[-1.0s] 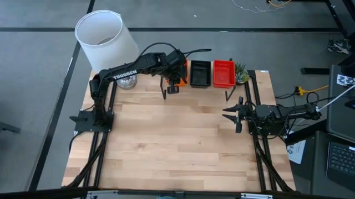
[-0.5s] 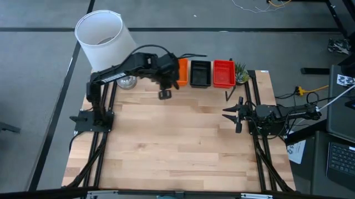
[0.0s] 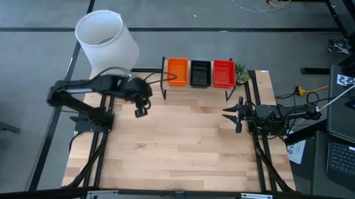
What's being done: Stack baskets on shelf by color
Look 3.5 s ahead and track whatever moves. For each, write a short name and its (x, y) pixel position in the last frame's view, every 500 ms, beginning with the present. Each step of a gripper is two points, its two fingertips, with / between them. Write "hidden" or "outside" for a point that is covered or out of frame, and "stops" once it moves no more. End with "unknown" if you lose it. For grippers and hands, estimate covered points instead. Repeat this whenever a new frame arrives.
robot's left gripper: (148, 98)/(149, 101) (150, 115)/(150, 117) (145, 119)/(144, 122) (142, 115)/(142, 118) stops

